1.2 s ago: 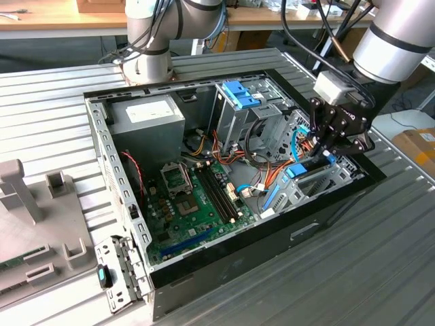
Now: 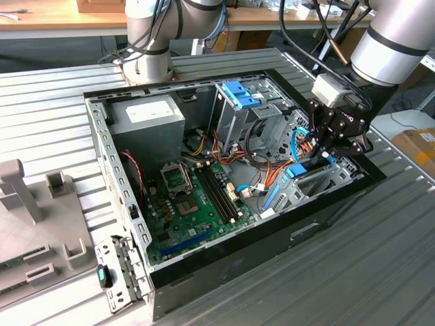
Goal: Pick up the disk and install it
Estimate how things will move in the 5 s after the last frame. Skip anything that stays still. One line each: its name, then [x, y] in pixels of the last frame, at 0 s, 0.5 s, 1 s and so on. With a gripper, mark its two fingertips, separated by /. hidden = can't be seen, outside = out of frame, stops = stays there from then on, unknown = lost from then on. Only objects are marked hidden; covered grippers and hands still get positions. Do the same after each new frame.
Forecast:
gripper: [314, 157]/[317, 160] [314, 157]/[316, 160] [314, 155]/[318, 161] [321, 145]/[326, 150] [330, 131]/[336, 137] [330, 132]/[335, 138] [329, 132]/[335, 138] [321, 129]/[326, 134] [320, 132]/[326, 138] stops

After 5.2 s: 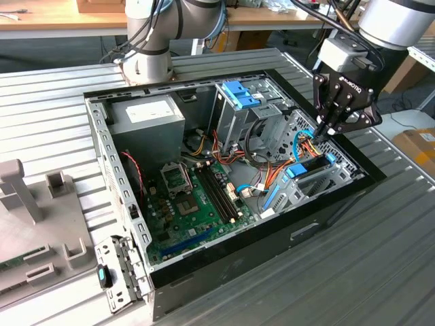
gripper: [319, 135]/[324, 140] [321, 137]/[323, 139] [321, 144]/[324, 147] [321, 150]/[324, 152] [320, 151]/[323, 153] [320, 151]/[323, 154] [320, 151]/[322, 154] [319, 151]/[321, 153] [318, 153]/[321, 155] stops

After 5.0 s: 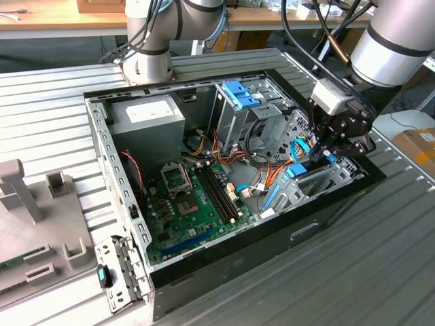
gripper: [317, 154]/[320, 157] [317, 155]/[320, 158] [317, 157]/[319, 159] [316, 157]/[319, 160] [316, 159]/[318, 161] [315, 159]/[318, 161] [315, 157]/[319, 163] [322, 147]/[327, 153] [327, 140]/[333, 145] stops

